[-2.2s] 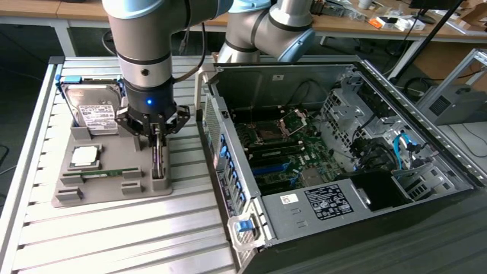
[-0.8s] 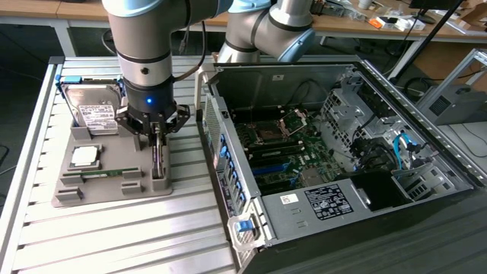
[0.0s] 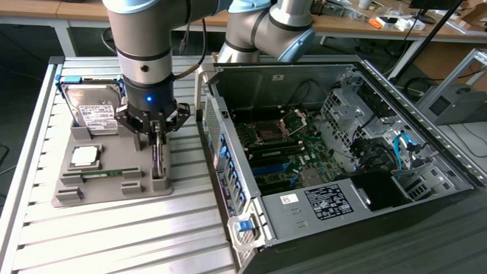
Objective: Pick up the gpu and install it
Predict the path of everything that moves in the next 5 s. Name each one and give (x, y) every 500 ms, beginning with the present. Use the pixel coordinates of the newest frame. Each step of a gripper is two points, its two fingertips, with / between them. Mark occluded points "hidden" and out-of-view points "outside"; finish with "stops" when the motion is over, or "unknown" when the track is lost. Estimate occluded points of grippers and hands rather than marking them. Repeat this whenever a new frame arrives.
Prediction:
gripper: (162, 140)/(152, 141) (162, 140)/(152, 140) (162, 139)/(152, 140) (163, 138)/(153, 139) (164, 137)/(153, 138) (164, 136)/(153, 137) (164, 135)/(153, 136) (164, 134)/(153, 134) stops

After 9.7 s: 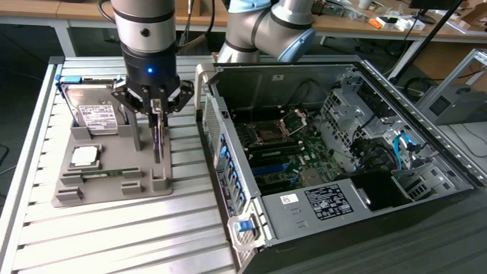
graphics card with metal bracket: (158, 132) (158, 130) (158, 129) (158, 128) (158, 127) (157, 125) (157, 123) (157, 122) (157, 120) stops
gripper: (163, 122)/(153, 123) (163, 121)/(152, 122) (163, 120)/(152, 120) (163, 119)/(152, 119) (163, 118)/(152, 118) (163, 116)/(152, 116) (163, 114)/(152, 115) (163, 113)/(151, 113) (163, 111)/(151, 112) stops

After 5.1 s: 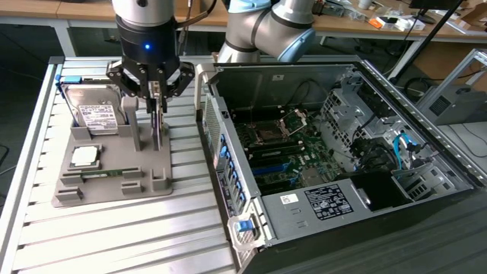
graphics card with metal bracket: (157, 116) (157, 115) (157, 114) (157, 113) (157, 112) (156, 110) (156, 109) (156, 108) stops
gripper: (162, 108)/(151, 108) (162, 107)/(151, 107) (162, 105)/(151, 106) (162, 104)/(151, 105) (162, 103)/(150, 103) (162, 102)/(150, 102) (162, 101)/(150, 101) (162, 99)/(150, 100) stops

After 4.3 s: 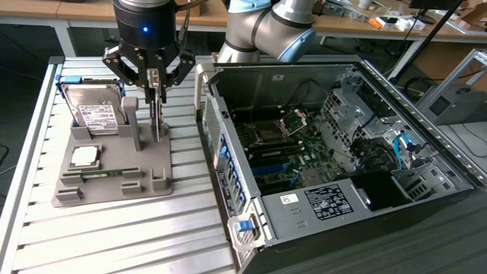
graphics card with metal bracket: (156, 107) (156, 105) (156, 103) (155, 102) (155, 100) (155, 99) (155, 97) (155, 95) (155, 94) stops
gripper: (162, 98)/(150, 98) (162, 97)/(150, 97) (161, 95)/(150, 95) (161, 94)/(149, 94) (161, 92)/(149, 92) (161, 91)/(149, 91) (161, 89)/(149, 89) (161, 87)/(149, 87) (161, 86)/(148, 86) stops

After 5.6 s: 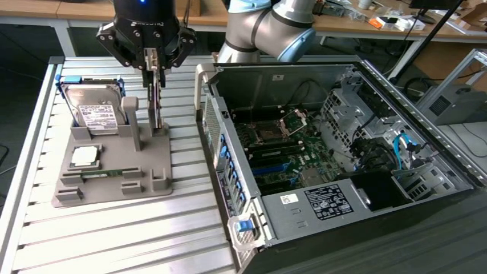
graphics card with metal bracket: (154, 90) (154, 89) (154, 88) (154, 86) (154, 84) (154, 83) (153, 81) stops
gripper: (161, 82)/(148, 82) (161, 81)/(148, 81) (160, 80)/(148, 80) (160, 78)/(147, 78) (160, 76)/(147, 76) (160, 74)/(147, 74) (160, 73)/(147, 73) (160, 71)/(147, 71) stops

